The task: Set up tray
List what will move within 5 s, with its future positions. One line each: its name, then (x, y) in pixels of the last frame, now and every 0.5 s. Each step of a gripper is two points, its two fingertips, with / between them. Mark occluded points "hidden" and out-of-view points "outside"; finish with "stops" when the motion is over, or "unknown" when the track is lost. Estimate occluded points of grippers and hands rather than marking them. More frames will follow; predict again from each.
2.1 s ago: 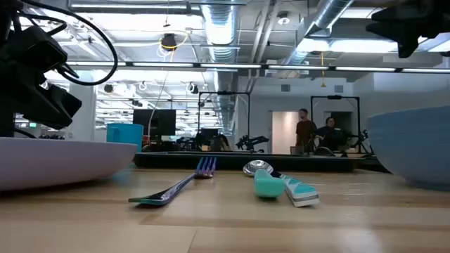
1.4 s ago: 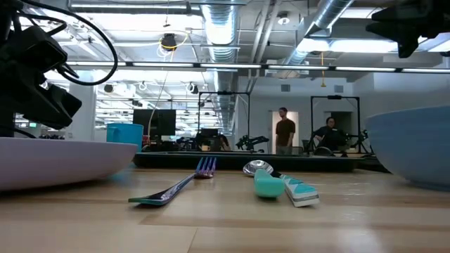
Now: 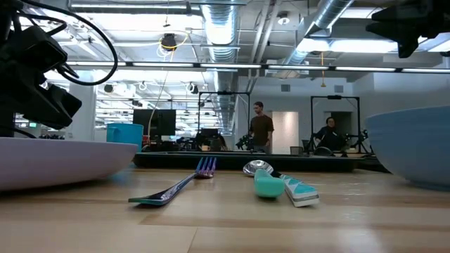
robot's left gripper: (67, 122)/(56, 118) (67, 122)/(56, 118) (67, 122)/(56, 118) (67, 122)/(56, 118) (67, 122)/(57, 117) (90, 116)/(84, 113) (103, 101)/(99, 97) (109, 76)/(105, 71) (114, 84)/(113, 81) (109, 74)/(105, 69) (101, 65)/(99, 61)
robot's right gripper: (371, 19)/(367, 28) (371, 19)/(367, 28) (371, 19)/(367, 28) (371, 19)/(367, 28) (371, 19)/(367, 28) (371, 19)/(367, 28) (371, 19)/(367, 28) (371, 19)/(367, 28) (371, 19)/(367, 28) (371, 19)/(367, 28) (376, 8)/(369, 20)

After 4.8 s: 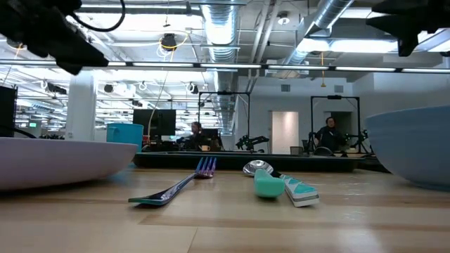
robot's left gripper: (107, 62)/(103, 59) (88, 82)/(89, 79) (94, 97)/(97, 95) (107, 92)/(112, 91) (108, 105)/(113, 104) (106, 111)/(117, 110) (112, 110)/(126, 110) (100, 123)/(115, 123) (103, 130)/(118, 130) (106, 130)/(121, 130) (103, 144)/(117, 145)
robot's right gripper: (371, 10)/(367, 21) (375, 17)/(367, 27) outside/(355, 8) outside outside outside stops

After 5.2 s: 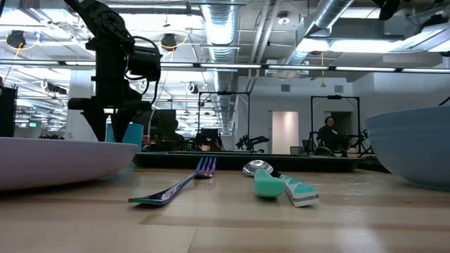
blue mug: (124, 143) (124, 143) (124, 143) (124, 143) (124, 143) (124, 143) (123, 143) (122, 142) (122, 136) (135, 117) (158, 92)
robot's left gripper: (104, 143)/(117, 145) (103, 144)/(117, 145) (103, 143)/(117, 145) (104, 144)/(114, 144) (106, 144)/(114, 144) (105, 144)/(113, 144) (105, 143)/(113, 144) (106, 144)/(110, 144) (106, 133)/(109, 134) (123, 106)/(125, 106) (154, 82)/(154, 82)
robot's right gripper: outside outside outside outside outside outside outside outside outside outside/(351, 7) (340, 18)/(334, 25)

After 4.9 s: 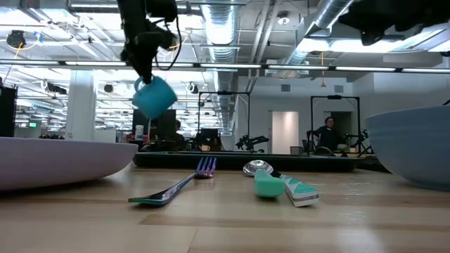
blue mug: (153, 97) (176, 71) (196, 71) (198, 85) (193, 93) (200, 84) (199, 101) (199, 120) (201, 122) (201, 128) (199, 137)
robot's left gripper: (147, 84)/(148, 84) (190, 66)/(190, 66) (213, 64)/(214, 64) (213, 64)/(213, 64) (206, 92)/(206, 92) (203, 84)/(203, 84) (197, 88)/(196, 88) (205, 117)/(205, 117) (208, 116)/(208, 116) (207, 117)/(206, 117) (204, 131)/(204, 131)
robot's right gripper: (346, 13)/(338, 20) (329, 30)/(324, 36) stops

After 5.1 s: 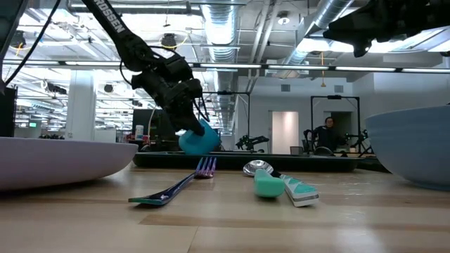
robot's left gripper: (203, 134)/(203, 133) (200, 134)/(200, 132) (189, 142)/(189, 140) (186, 121)/(186, 119) (184, 100)/(184, 100) (193, 91)/(193, 91) (197, 112)/(197, 112) (194, 124)/(194, 124) stops

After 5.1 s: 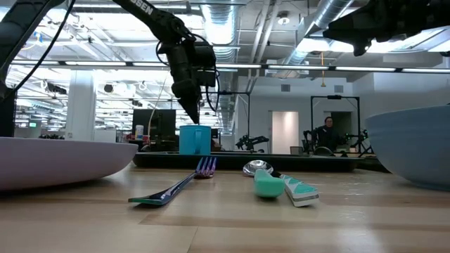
blue mug: (195, 142) (195, 142) (195, 142) (192, 142) (184, 141) (177, 141) (178, 141) (179, 142) stops
robot's left gripper: (197, 123)/(197, 123) (197, 123)/(197, 123) (199, 125)/(199, 125) (192, 133)/(192, 133) (177, 138)/(177, 138) (173, 137)/(173, 137) (180, 136)/(180, 136) (181, 135)/(181, 135) (180, 135)/(180, 135) (180, 133)/(180, 133) (177, 117)/(177, 117)

